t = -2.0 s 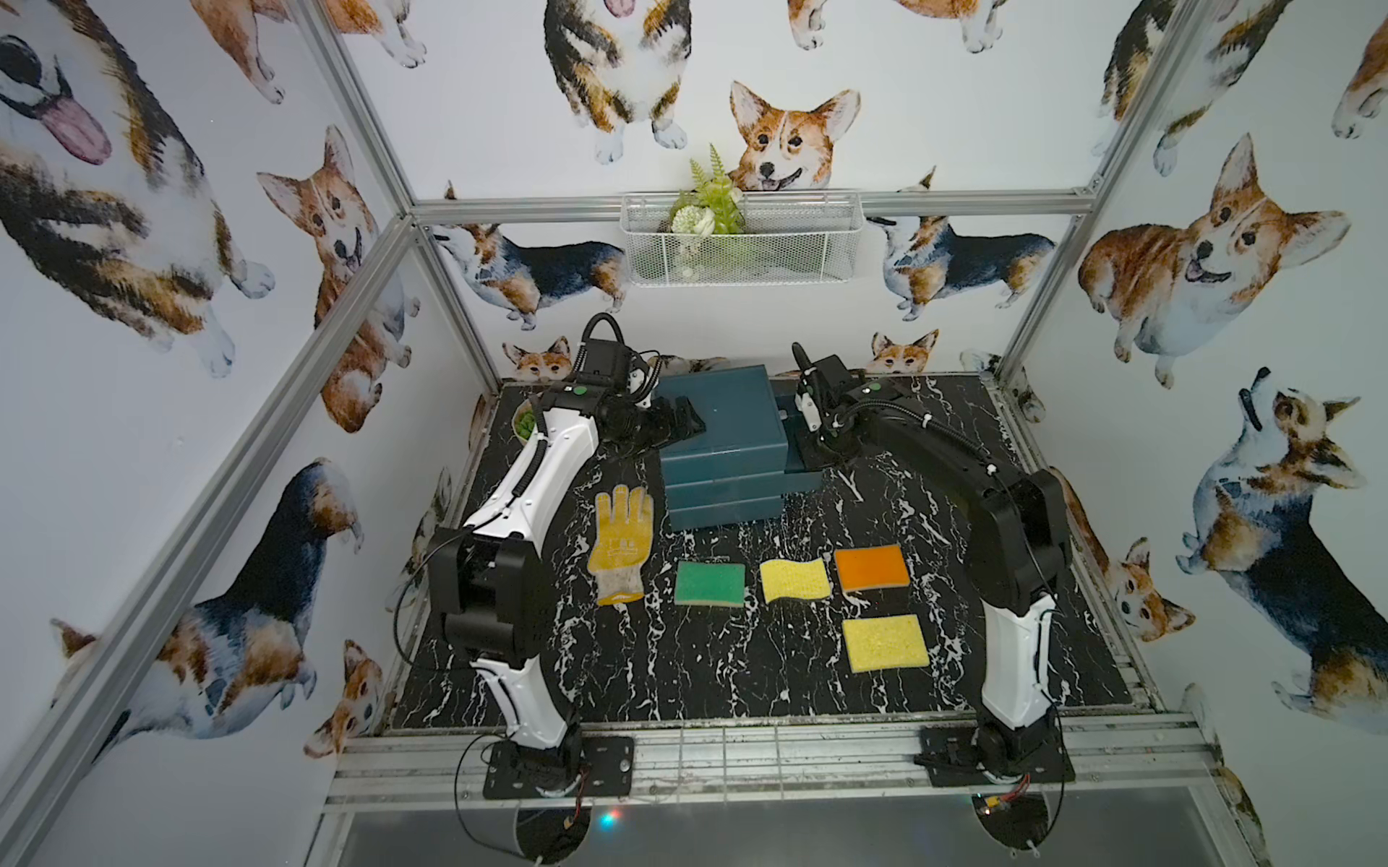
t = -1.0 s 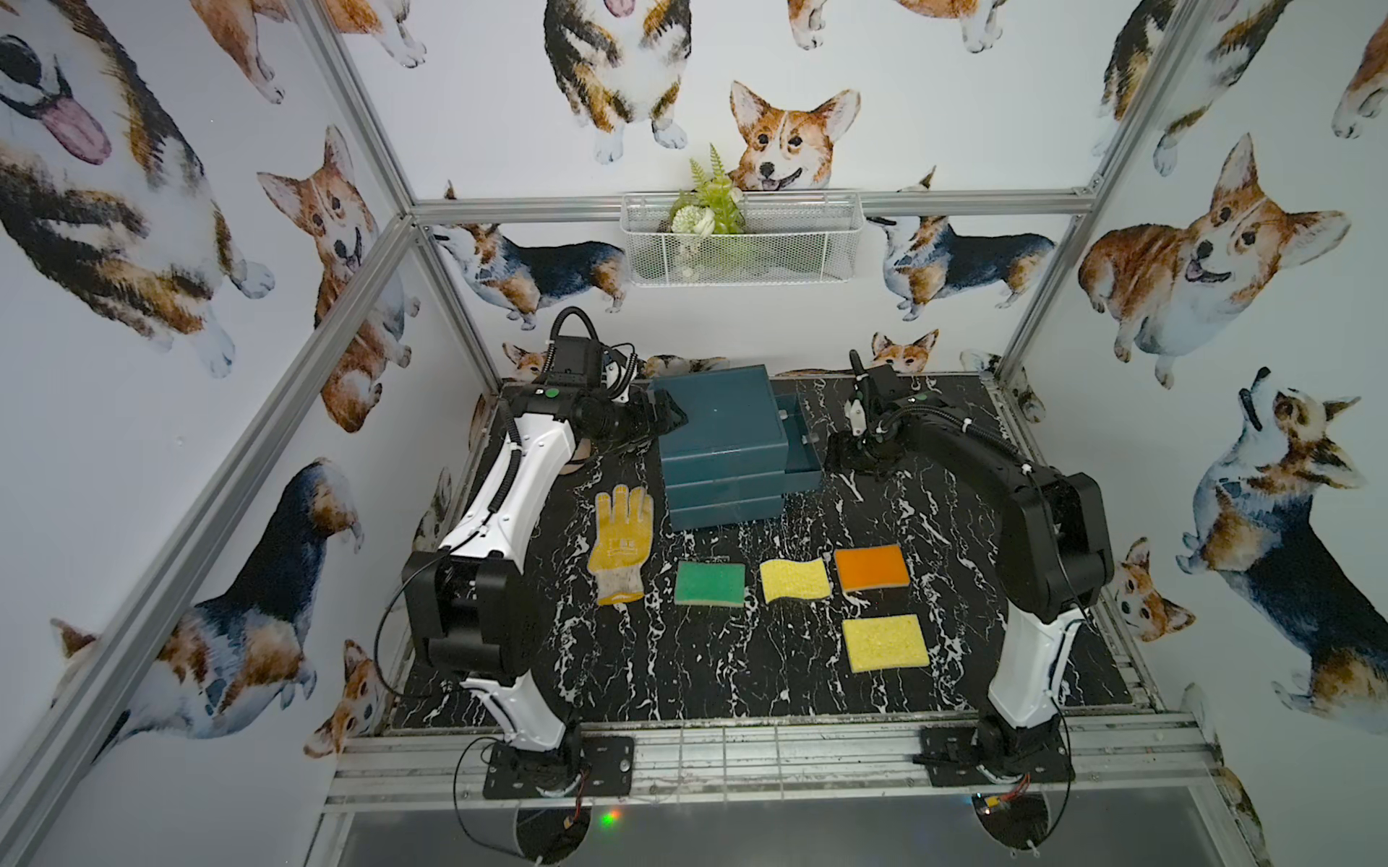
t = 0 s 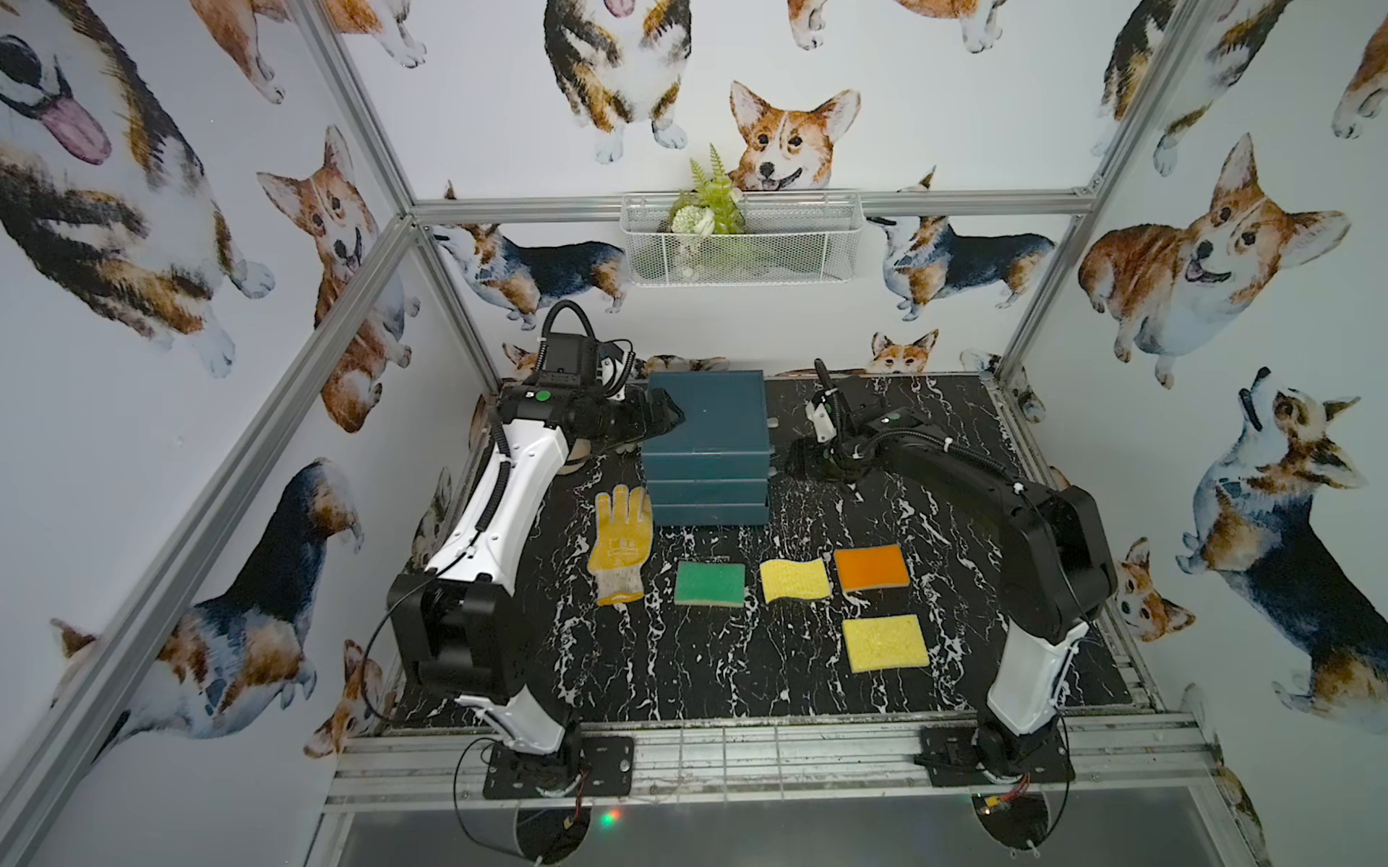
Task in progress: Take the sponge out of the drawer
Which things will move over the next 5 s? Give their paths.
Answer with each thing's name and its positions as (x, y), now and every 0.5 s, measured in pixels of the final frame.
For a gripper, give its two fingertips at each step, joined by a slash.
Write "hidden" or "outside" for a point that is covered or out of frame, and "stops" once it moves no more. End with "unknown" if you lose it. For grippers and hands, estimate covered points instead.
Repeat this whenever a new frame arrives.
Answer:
teal bottom drawer: (711, 477) (711, 477) (711, 477) (711, 477) (711, 477) (711, 477) (713, 477) (742, 477) (779, 475) (797, 475) (800, 475)
robot's left gripper: (640, 431)/(683, 416) (641, 407)/(692, 397) (679, 432)/(733, 433) (676, 439)/(730, 442) (678, 435)/(732, 438) stops
robot's right gripper: (788, 470)/(816, 473) (785, 467)/(809, 475) (773, 476)/(793, 485) (771, 476)/(785, 487) (768, 475)/(778, 485) (767, 468)/(775, 478) (769, 472)/(769, 473) (803, 471)/(803, 471) (833, 472)/(833, 472) (851, 472)/(851, 472) (865, 427)/(880, 436)

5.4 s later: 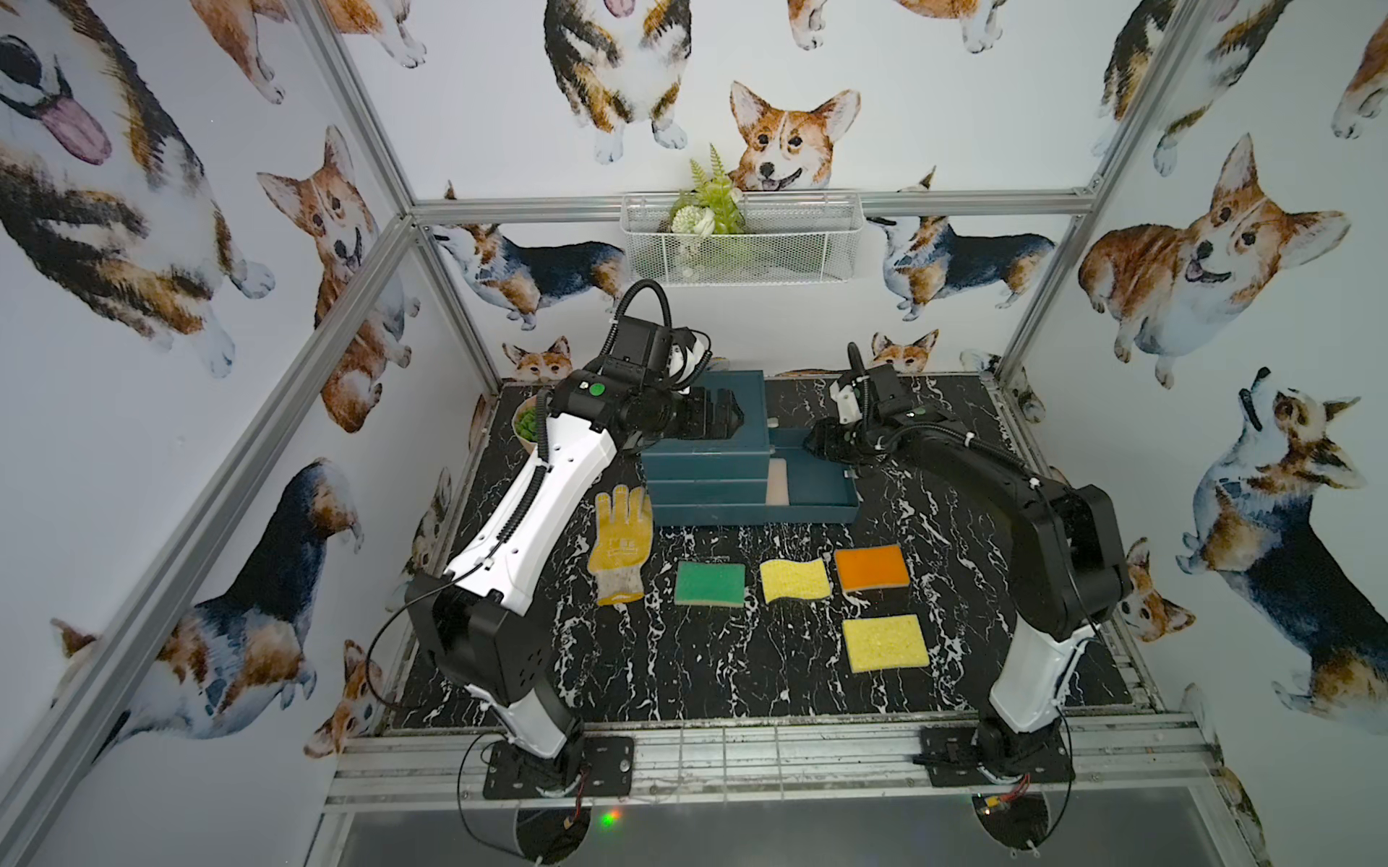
pale pink sponge: (768, 481) (768, 481) (779, 471) (812, 450) (824, 465) (812, 484) (811, 486) (809, 498) (806, 528) (800, 618) (803, 633)
robot's left gripper: (691, 420)/(742, 418) (677, 419)/(726, 414) (672, 420)/(721, 414) (684, 403)/(730, 401) (756, 431)/(793, 442) (773, 453)/(801, 462) (794, 467)/(795, 467) (784, 475)/(785, 475) (783, 512)/(785, 511) (775, 609)/(776, 609) (792, 632)/(793, 632)
robot's right gripper: (807, 445)/(828, 450) (776, 485)/(797, 488) (781, 488)/(782, 488) (846, 440)/(846, 440) (831, 463)/(831, 463) (822, 481)/(822, 481) (819, 479)/(819, 479) (828, 455)/(852, 442) (869, 439)/(912, 434) (883, 476)/(925, 474) (890, 498)/(932, 496)

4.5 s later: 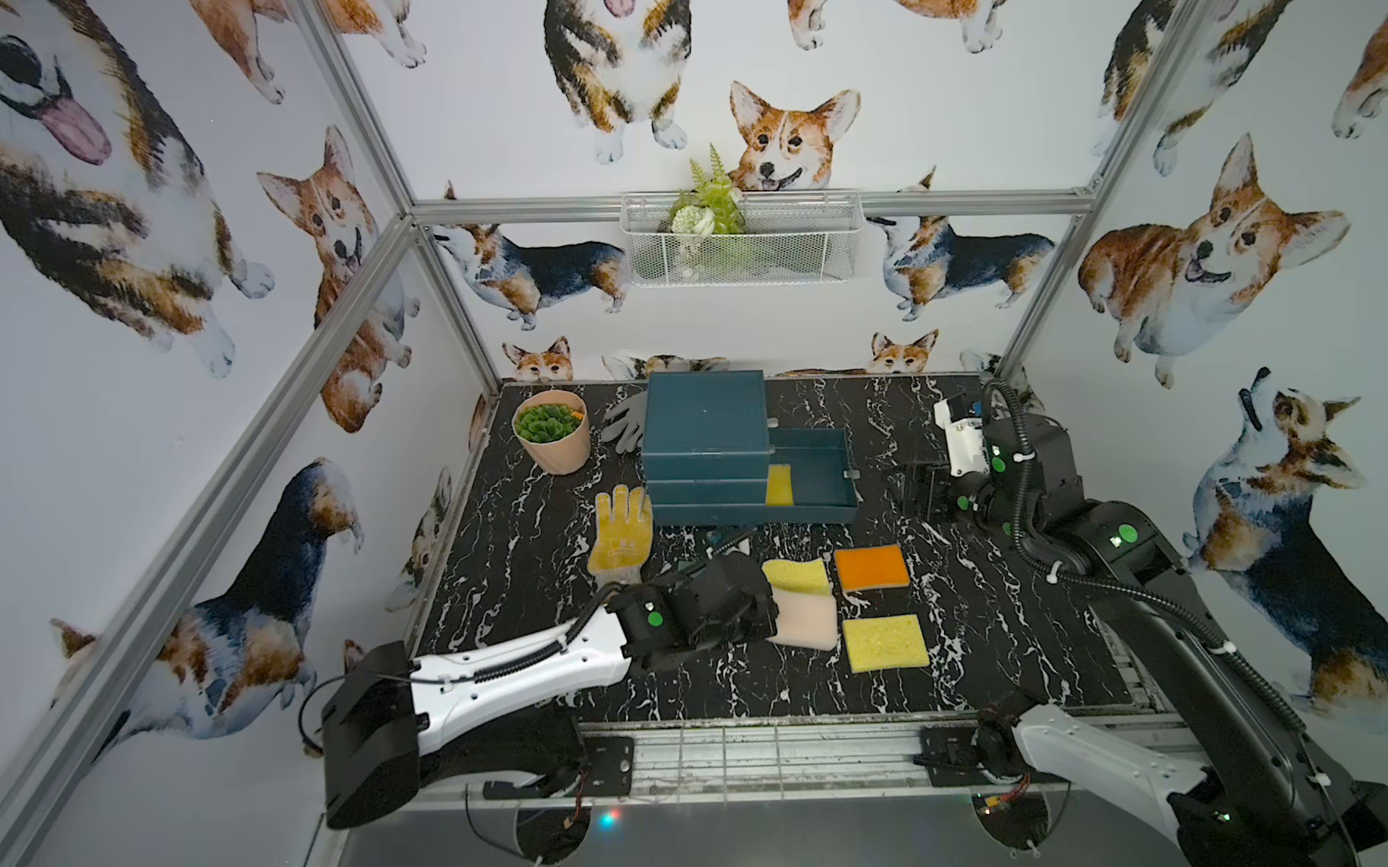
bright yellow sponge: (772, 483) (772, 483) (772, 483) (772, 483) (772, 483) (772, 483) (772, 483) (772, 483) (772, 483) (784, 473) (826, 444)
robot's left gripper: (775, 609)/(776, 609) (792, 632)/(793, 632) (778, 635)/(782, 633) (767, 637)/(792, 627) (755, 598)/(808, 582) (683, 496)/(739, 477) (650, 447)/(703, 427) (635, 439)/(684, 417) (633, 439)/(682, 417) (631, 443)/(680, 421) (661, 430)/(706, 415)
robot's right gripper: (883, 476)/(925, 474) (890, 498)/(932, 496) (891, 497)/(934, 495) (892, 499)/(936, 497) (882, 500)/(926, 498) (843, 474)/(887, 473) (797, 461)/(827, 463) (778, 474)/(803, 477) (781, 485)/(801, 488) (795, 474)/(796, 474) (843, 429)/(843, 429)

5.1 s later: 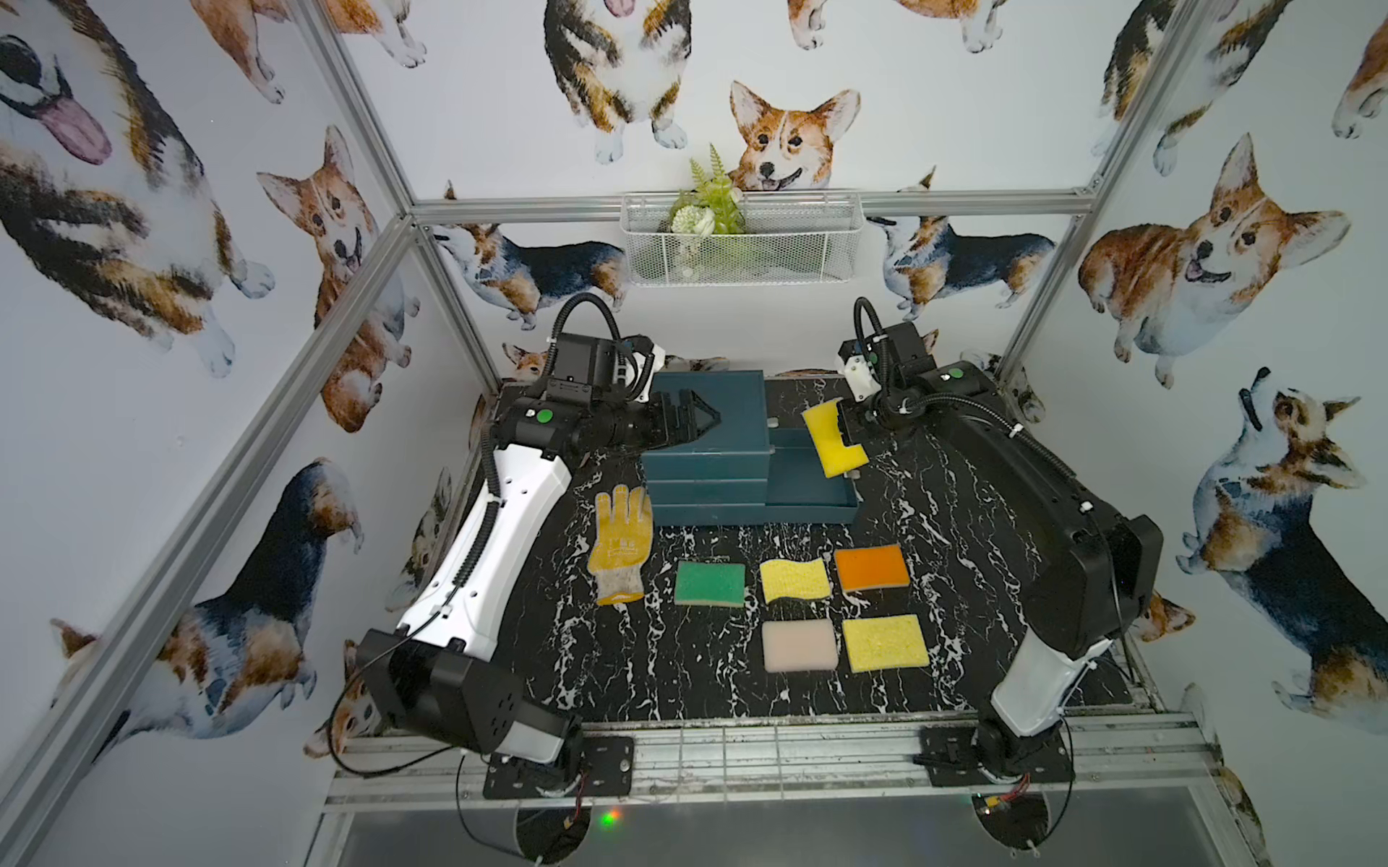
bright yellow sponge: (835, 438) (798, 483) (794, 488) (787, 490) (746, 529) (712, 599) (705, 636) stops
robot's left gripper: (677, 430)/(719, 419) (744, 454)/(778, 458) (762, 472)/(775, 473) (764, 479)/(765, 479) (723, 527)/(724, 527) (687, 607)/(688, 606) (686, 645)/(687, 644) (677, 651)/(695, 639) (674, 660)/(706, 641) (680, 658)/(728, 636) (671, 647)/(722, 627)
robot's right gripper: (841, 428)/(842, 428) (801, 469)/(801, 469) (794, 471)/(794, 471) (790, 460)/(805, 448) (828, 433)/(868, 421) (855, 431)/(899, 426) (864, 444)/(909, 440) (870, 443)/(915, 441) (872, 443)/(918, 441) stops

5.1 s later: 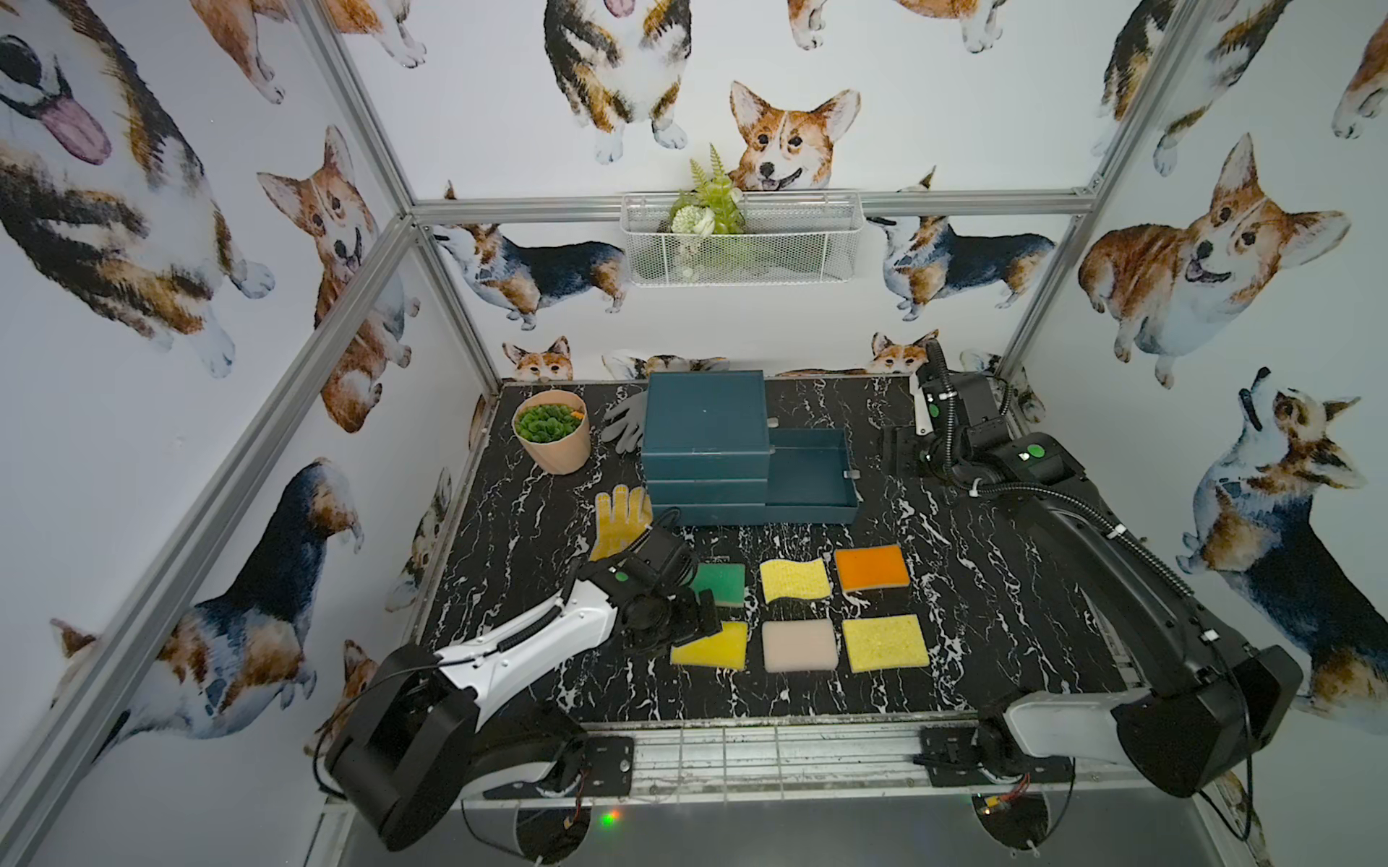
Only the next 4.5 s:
robot's left gripper: (669, 648)/(720, 627) (638, 541)/(695, 529) (516, 491)/(574, 472) (523, 526)/(575, 509) (531, 516)/(582, 502) (567, 499)/(618, 497) stops
robot's right gripper: (879, 445)/(926, 444) (896, 434)/(955, 437) (999, 453)/(1068, 474) (1019, 475)/(1089, 500) (1007, 497)/(1073, 523) (977, 509)/(1036, 530) (945, 506)/(998, 519) (924, 506)/(974, 510) stops

